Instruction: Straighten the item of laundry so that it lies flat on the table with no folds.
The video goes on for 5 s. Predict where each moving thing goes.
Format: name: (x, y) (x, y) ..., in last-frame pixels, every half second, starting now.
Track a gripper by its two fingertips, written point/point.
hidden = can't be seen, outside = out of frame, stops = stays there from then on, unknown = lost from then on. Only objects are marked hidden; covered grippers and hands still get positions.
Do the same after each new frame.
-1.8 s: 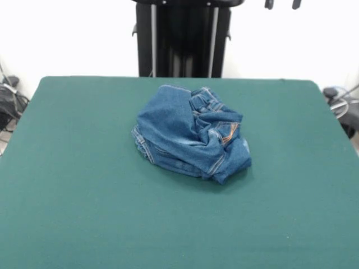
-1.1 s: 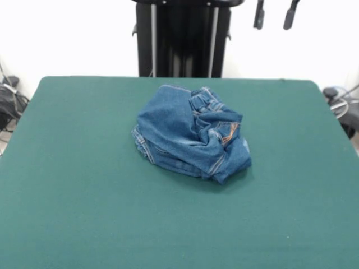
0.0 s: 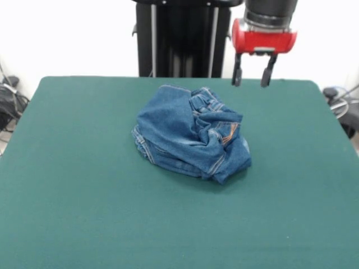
gripper: (263, 85)/(242, 85) (257, 97)/(237, 97) (234, 89)/(212, 88) (195, 75)/(173, 73) (211, 78)/(190, 76) (218, 90)/(198, 89) (214, 96)/(194, 95) (218, 101)/(199, 101) (218, 111)/(199, 111) (219, 113)/(201, 113) (221, 113)/(203, 113)

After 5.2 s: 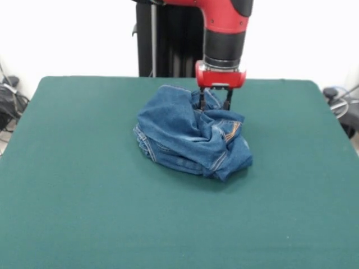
gripper: (224, 112)/(207, 112) (225, 109)/(208, 109) (223, 108)/(206, 107) (221, 107)/(204, 106) (214, 108)/(197, 107) (208, 109)/(192, 108) (203, 108)/(203, 108) (208, 107)/(208, 107) (227, 98)/(227, 98) (250, 92)/(250, 92) (255, 95)/(255, 95)

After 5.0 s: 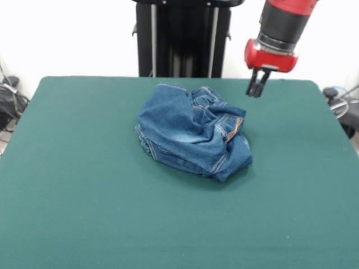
gripper: (255, 95)/(255, 95) (246, 103)/(244, 102) (246, 108)/(227, 104) (240, 110)/(221, 106) (218, 124)/(200, 120) (212, 133)/(194, 129) (208, 133)/(208, 133) (213, 132)/(213, 132) (219, 130)/(219, 130) (229, 125)/(229, 125) (231, 124)/(231, 124)

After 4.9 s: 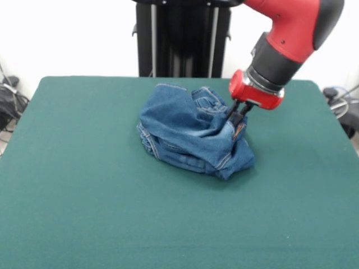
blue denim jeans: (196, 132) (196, 132) (197, 131) (200, 129) (207, 127) (210, 125) (214, 124) (219, 121) (230, 118) (237, 119) (240, 119)
gripper: (231, 124)/(231, 124) (230, 122)/(230, 122) (236, 117)/(236, 117) (241, 109)/(241, 109) (255, 106)/(255, 106) (262, 106)/(262, 106) (265, 104)/(265, 104) (274, 101)/(274, 101) (290, 99)/(290, 99) (301, 98)/(301, 98) (308, 99)/(308, 99)

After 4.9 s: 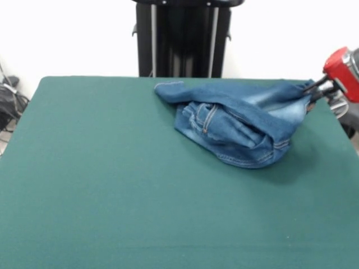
blue denim jeans: (239, 119) (246, 118) (252, 117) (254, 117) (246, 120) (233, 124) (235, 119) (236, 118) (236, 119) (233, 117) (229, 115)
gripper: (306, 99)/(306, 99) (311, 98)/(311, 98) (321, 96)/(321, 96) (328, 94)/(328, 94) (313, 92)/(313, 92) (277, 93)/(277, 93) (261, 82)/(261, 82) (271, 80)/(271, 80) (269, 82)/(269, 82) (265, 79)/(265, 79) (234, 73)/(234, 73)

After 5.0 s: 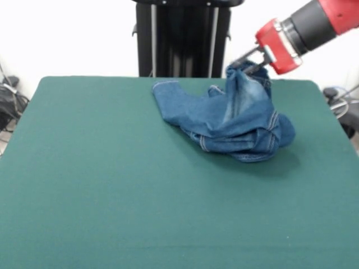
blue denim jeans: (229, 115) (228, 115) (228, 117) (229, 120) (235, 122) stops
gripper: (234, 73)/(234, 72) (226, 76)/(215, 60) (227, 77)/(216, 61) (229, 78)/(214, 64) (226, 83)/(209, 72) (234, 95)/(215, 88) (260, 99)/(239, 98) (277, 94)/(255, 97) (283, 93)/(262, 97) (281, 86)/(259, 92) (246, 65)/(226, 72)

